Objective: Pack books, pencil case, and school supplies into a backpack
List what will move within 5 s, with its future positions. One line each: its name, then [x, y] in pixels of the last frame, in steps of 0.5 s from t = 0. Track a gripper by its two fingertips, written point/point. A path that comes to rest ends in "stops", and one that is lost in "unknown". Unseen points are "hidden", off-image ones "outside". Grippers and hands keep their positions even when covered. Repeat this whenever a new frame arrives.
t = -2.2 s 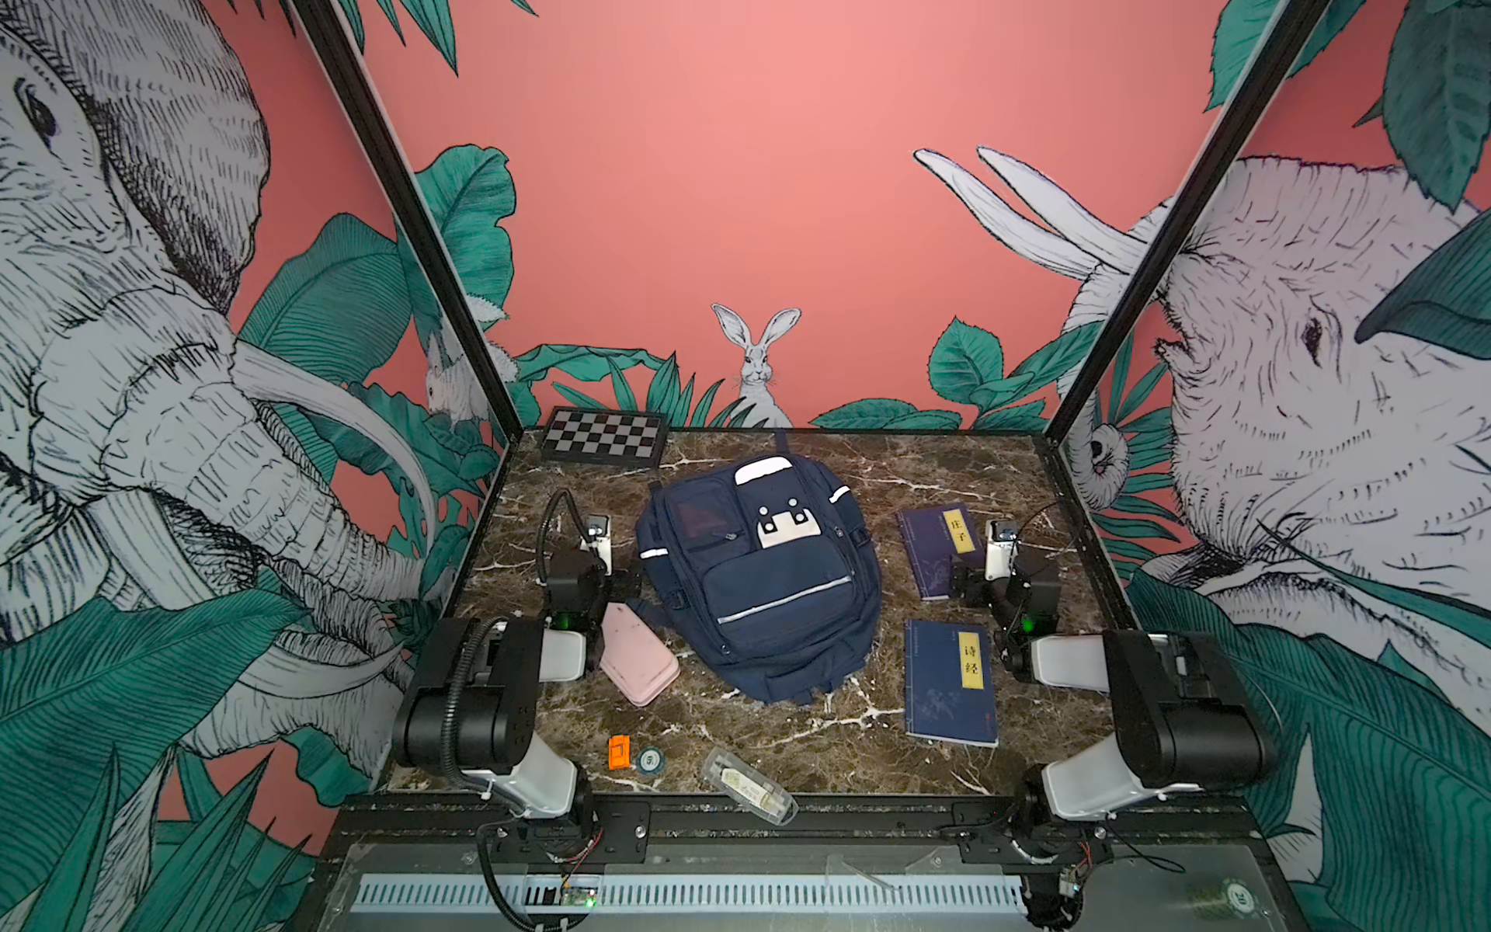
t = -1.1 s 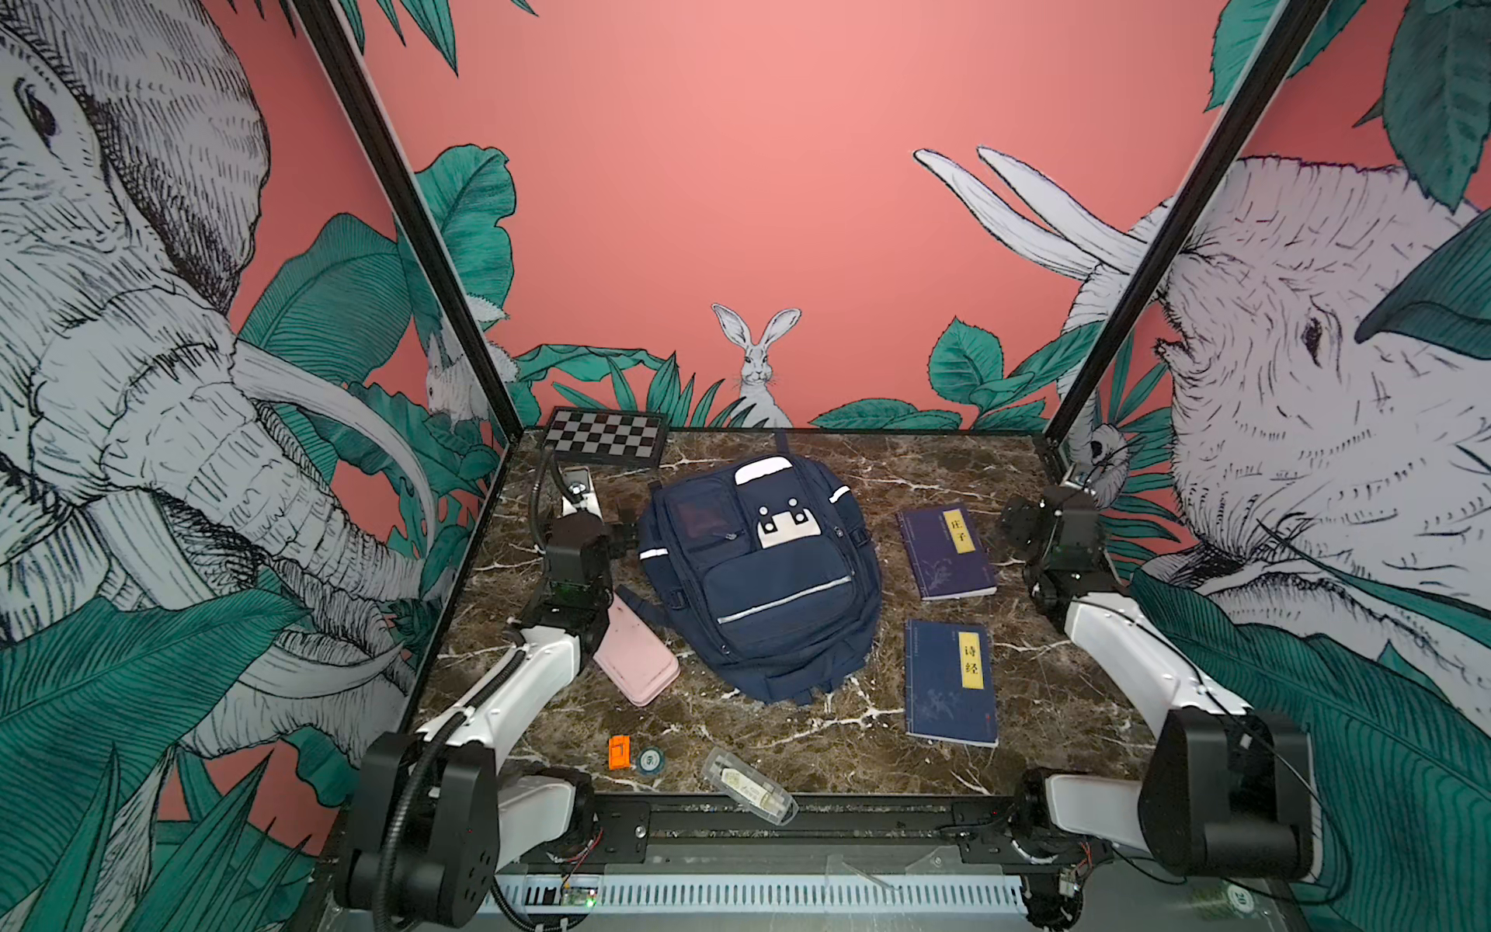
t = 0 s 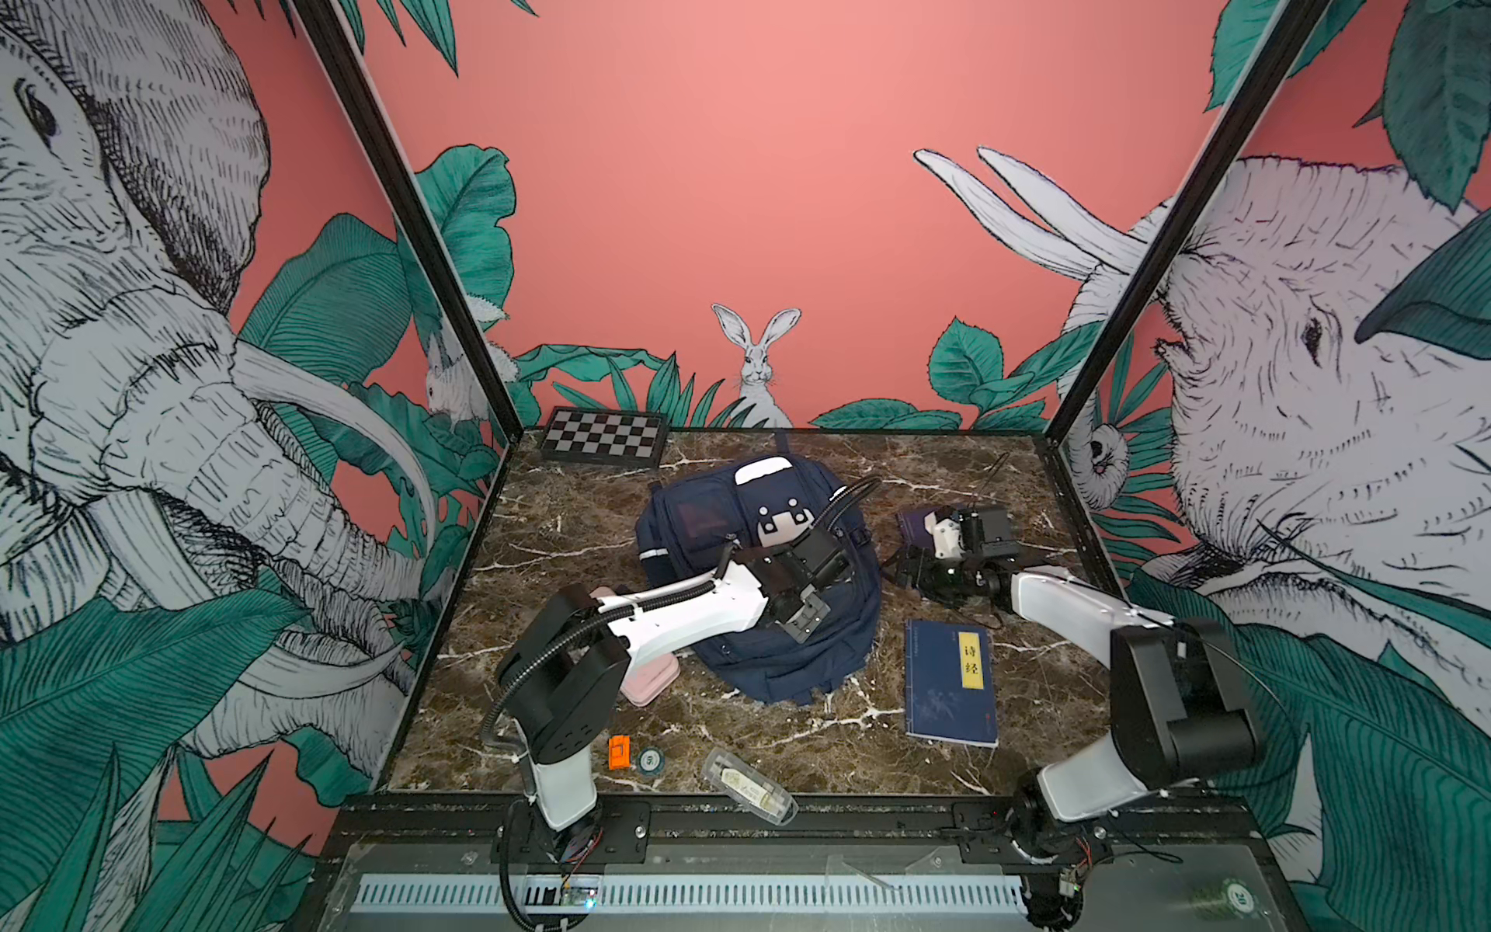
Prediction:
left gripper: [843, 603]/[853, 589] [795, 602]/[807, 589] [769, 587]/[780, 576] [802, 592]/[814, 579] [835, 596]/[847, 583] [876, 600]/[887, 586] [907, 603]/[916, 589] [896, 601]/[905, 588] [876, 589]/[884, 579] [857, 578]/[864, 570] [853, 576]/[860, 569]
right gripper: [883, 576]/[885, 562] [872, 577]/[874, 564] [874, 587]/[876, 576] [883, 588]/[886, 576] [893, 589]/[896, 577] [908, 591]/[910, 580] [924, 595]/[926, 583] [921, 593]/[923, 581] [898, 584]/[900, 572] [876, 575]/[878, 563] [865, 572]/[867, 560]

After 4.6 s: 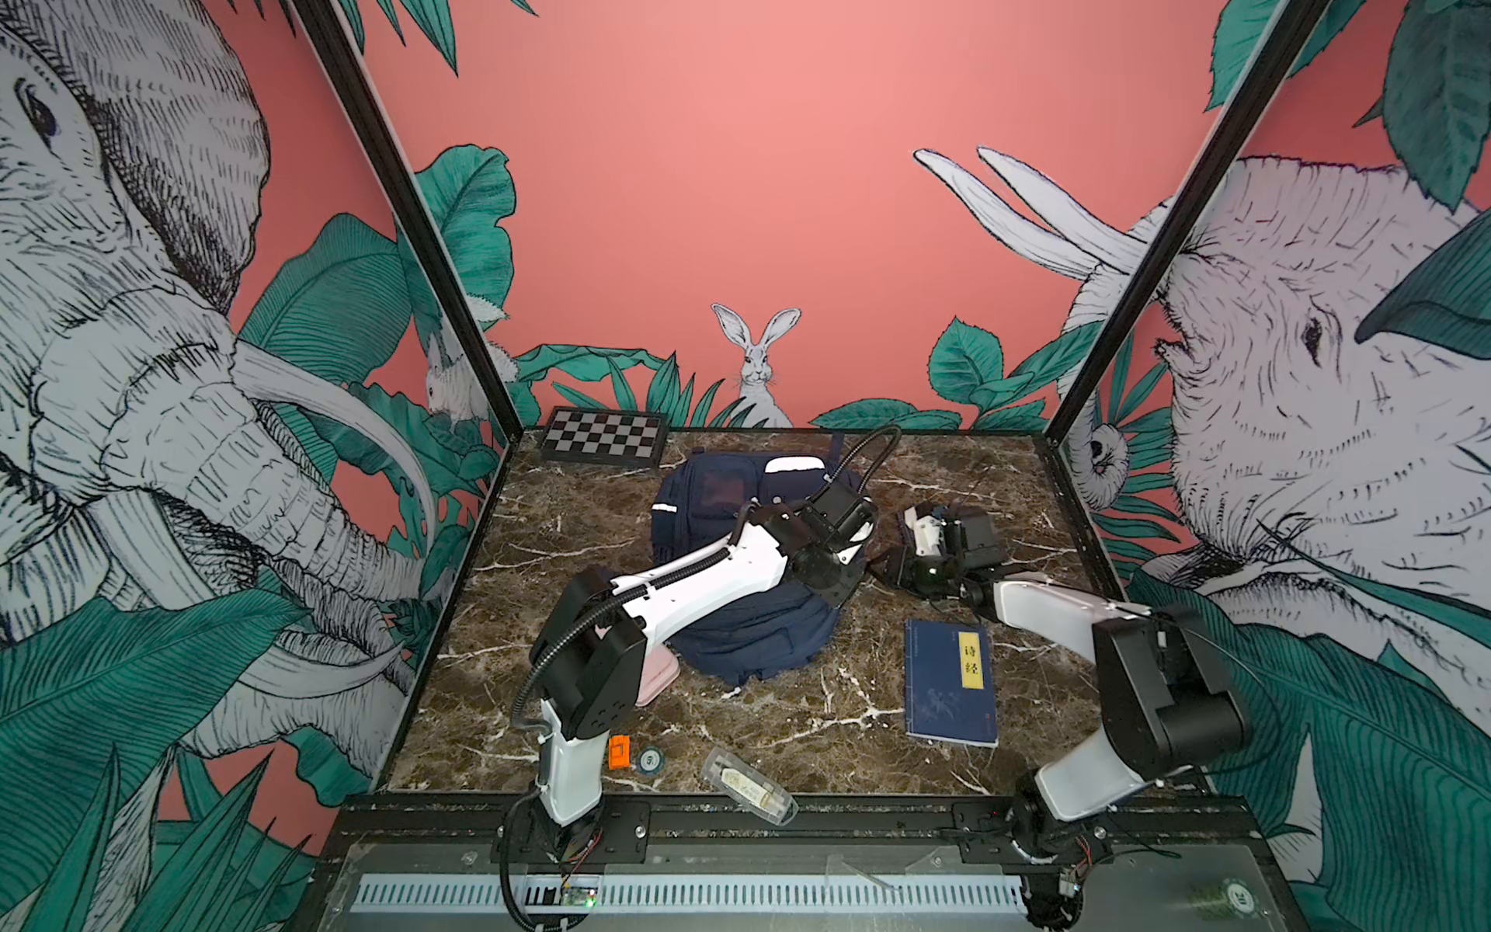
left gripper: [853, 576]/[860, 569] [853, 576]/[860, 569] [849, 576]/[856, 569] [846, 576]/[853, 569] [845, 576]/[852, 569] [844, 576]/[851, 569] [839, 569]/[846, 562] [834, 561]/[841, 554] [829, 555]/[836, 548] stops
right gripper: [871, 573]/[874, 562] [864, 571]/[866, 560] [853, 569]/[855, 557] [848, 565]/[851, 553] [847, 565]/[849, 553] [846, 566]/[848, 554] [855, 559]/[859, 545] [867, 550]/[874, 534] [871, 544]/[880, 527] [855, 549]/[861, 534] [848, 546]/[852, 532]

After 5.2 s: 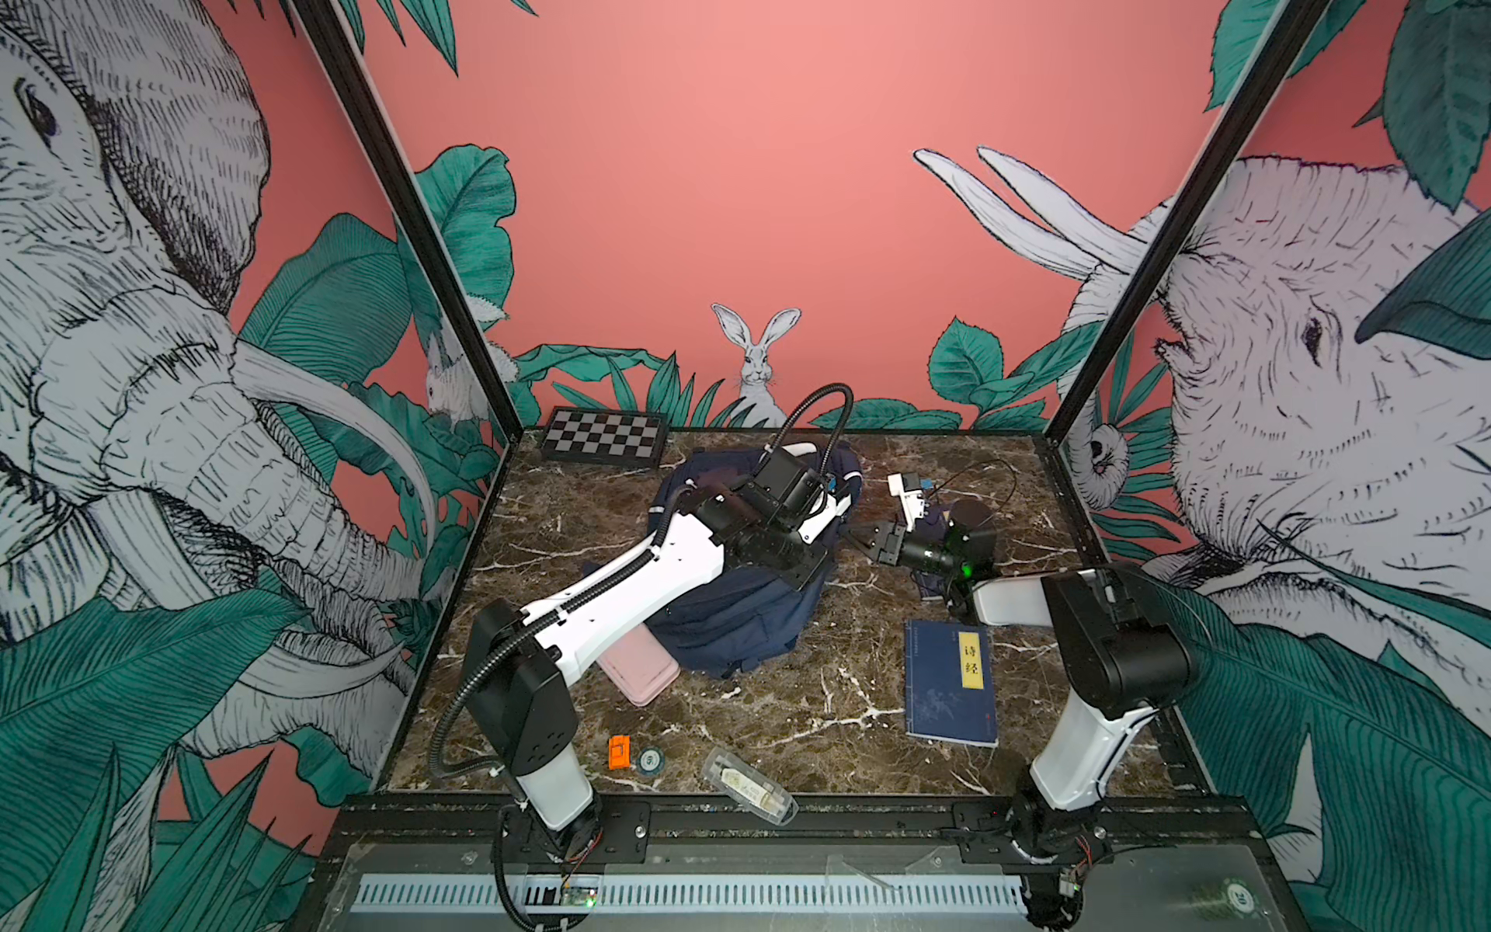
left gripper: [822, 550]/[829, 543] [809, 548]/[816, 541] [804, 548]/[811, 541] [801, 548]/[808, 541] [801, 548]/[808, 541] [801, 548]/[808, 541] [801, 548]/[808, 541] [799, 545]/[806, 538] stops

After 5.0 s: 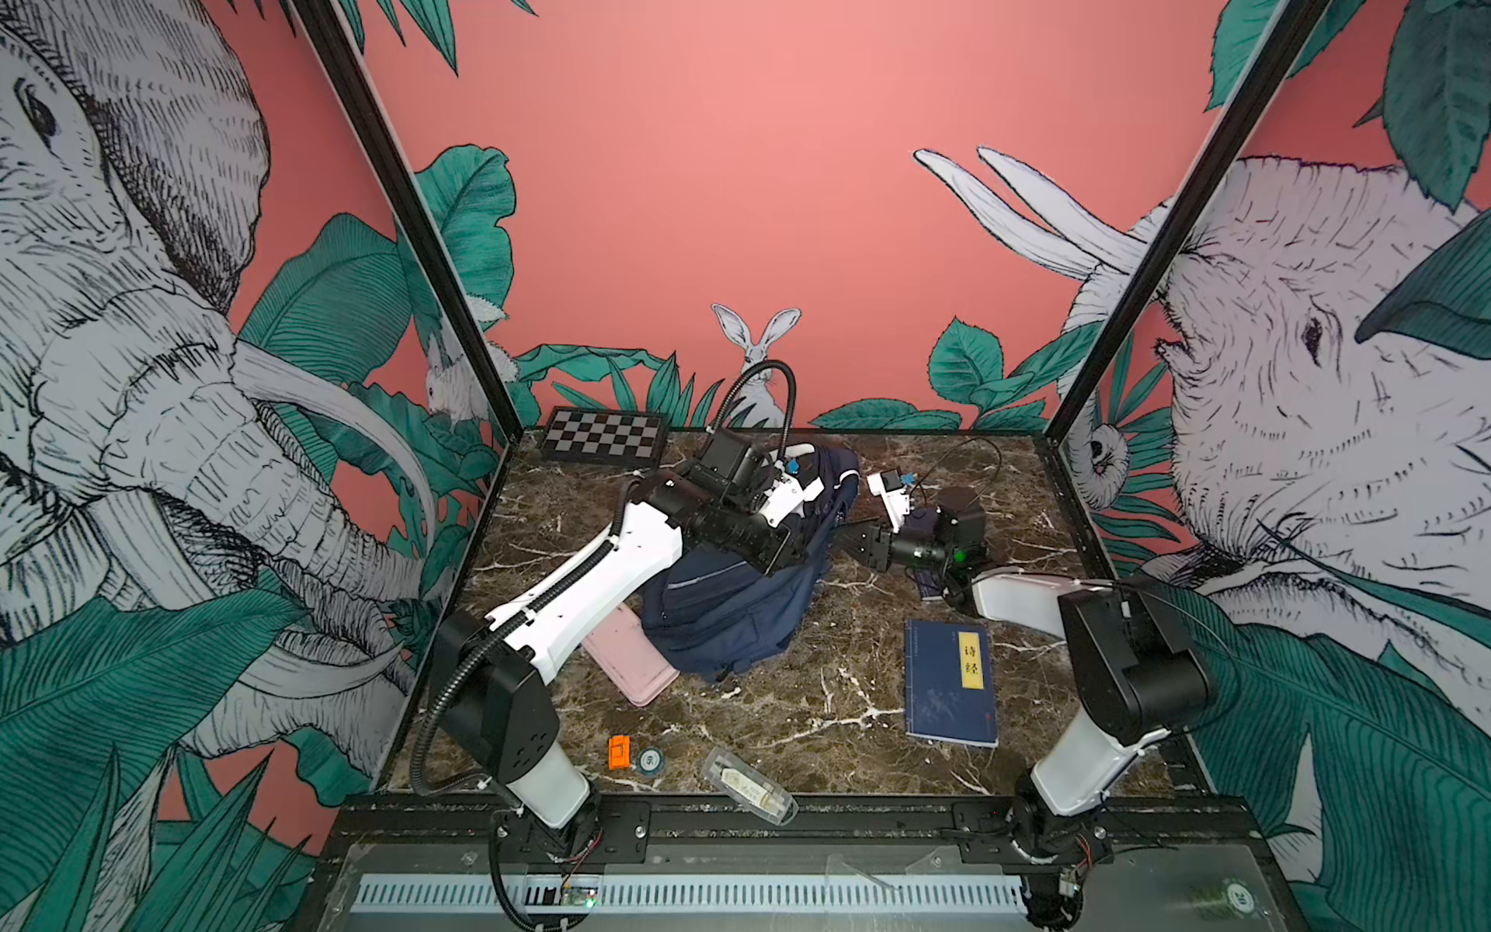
left gripper: [790, 543]/[797, 536] [790, 543]/[797, 536] [790, 543]/[797, 536] [793, 543]/[800, 536] [796, 560]/[803, 553] [796, 571]/[803, 564] [795, 579]/[802, 572] [789, 584]/[796, 577] [781, 586]/[788, 579] stops
right gripper: [834, 541]/[836, 534] [834, 541]/[836, 534] [838, 550]/[840, 543] [841, 567]/[843, 560] [841, 580]/[845, 571] [841, 595]/[846, 585] [841, 611]/[846, 600] [833, 612]/[837, 601] [821, 602]/[824, 592] stops

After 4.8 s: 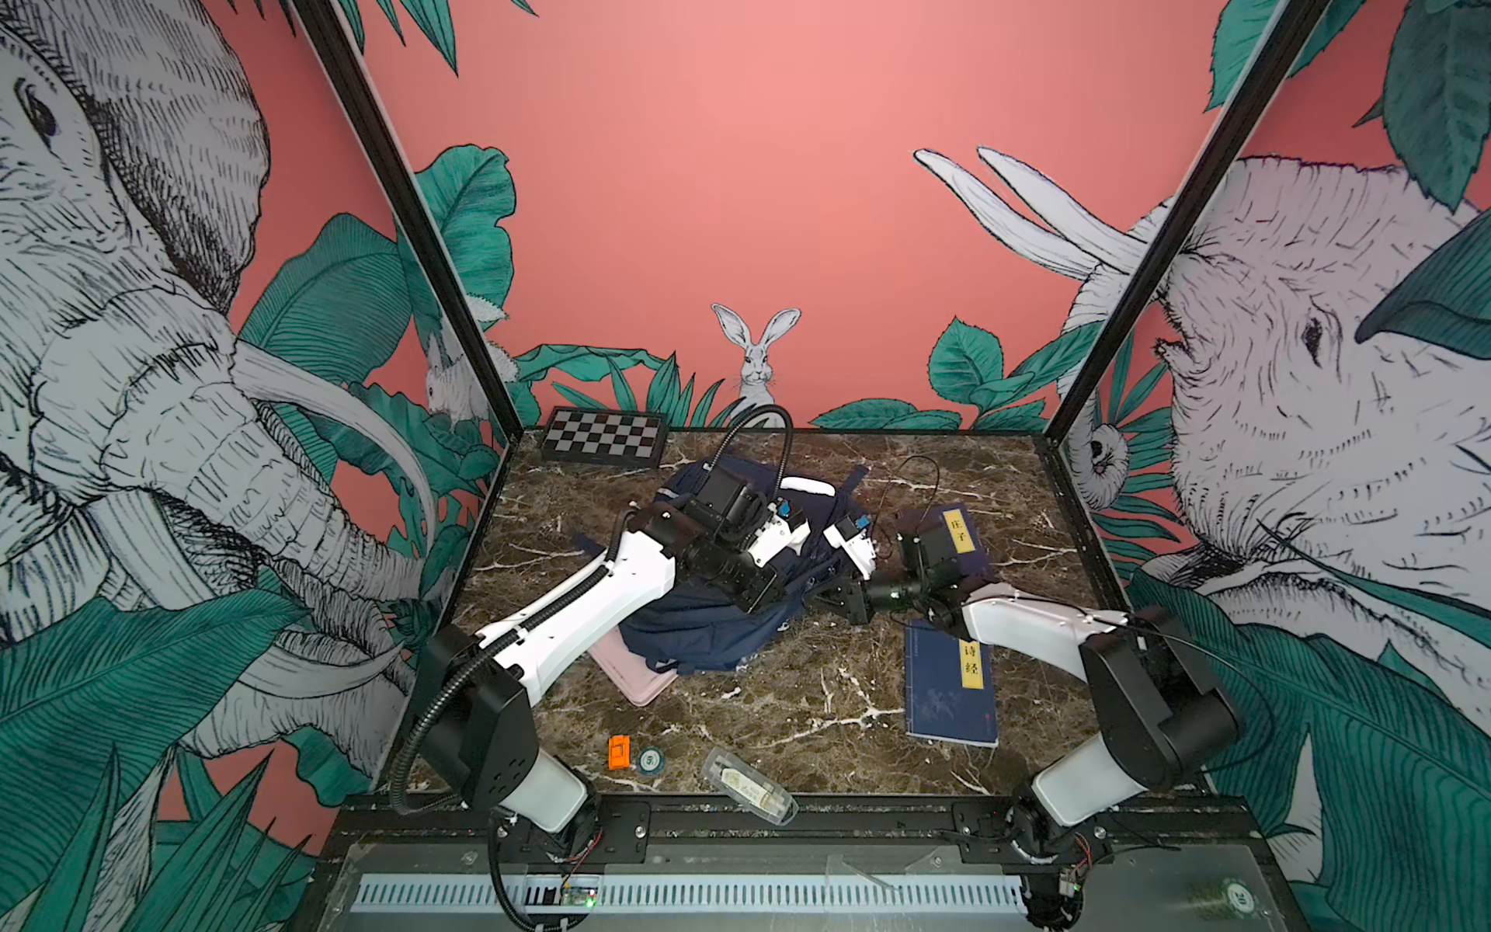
navy blue backpack: [734, 562] [734, 562] [734, 562] [743, 560] [758, 559] [765, 558] [769, 555] [771, 555] [771, 550] [774, 545] [775, 537]
left gripper: [771, 582]/[778, 576] [771, 580]/[778, 573] [771, 579]/[778, 572] [793, 571]/[800, 564] [825, 561]/[832, 554] [825, 544]/[833, 535] [814, 567]/[826, 556] [814, 594]/[828, 582] [826, 596]/[839, 584] [832, 578]/[841, 569] [819, 554]/[826, 547]
right gripper: [815, 601]/[818, 592] [811, 592]/[813, 582] [819, 598]/[821, 589] [833, 600]/[836, 591] [849, 602]/[851, 592] [858, 608]/[860, 599] [868, 598]/[870, 589] [871, 589]/[874, 580] [874, 595]/[876, 586] [858, 615]/[860, 605] [823, 626]/[826, 616]

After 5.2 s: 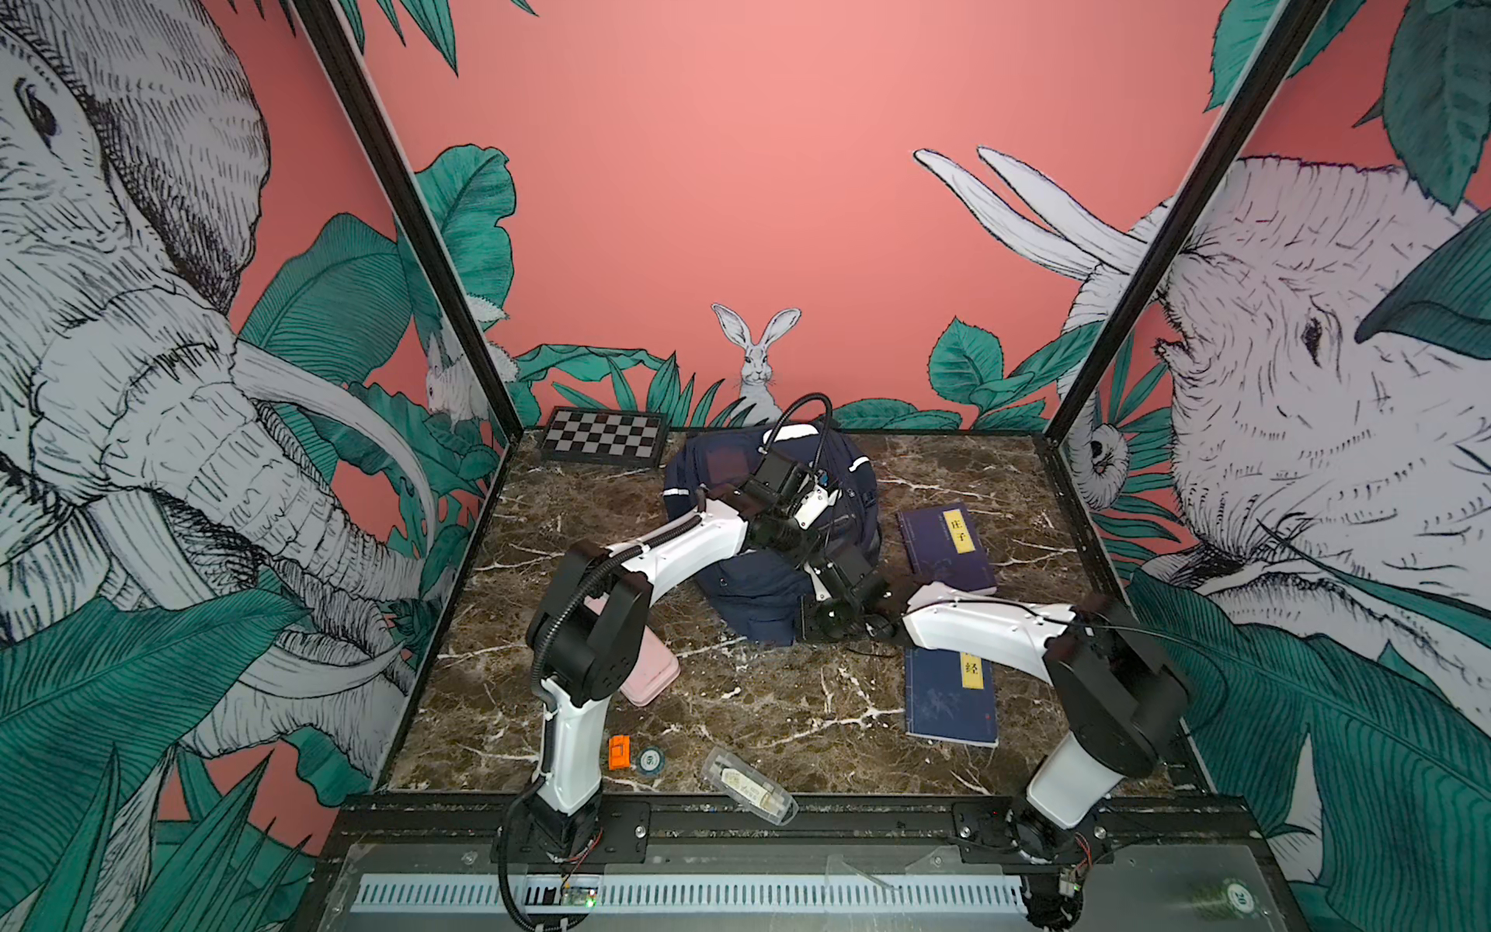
left gripper: [808, 543]/[815, 536] [792, 540]/[801, 532] [769, 532]/[782, 520] [705, 507]/[710, 493] [694, 501]/[699, 487] [694, 499]/[697, 491] [696, 504]/[698, 497] [693, 507]/[695, 500] [676, 519]/[679, 512] [662, 541]/[665, 534] [662, 559]/[665, 552]
right gripper: [806, 624]/[808, 615] [835, 614]/[837, 605] [857, 599]/[860, 589] [857, 596]/[860, 587] [857, 597]/[859, 587] [847, 602]/[849, 592] [820, 623]/[822, 614] [773, 640]/[773, 631] [777, 628]/[777, 619] [794, 609]/[794, 600] [786, 625]/[786, 616]

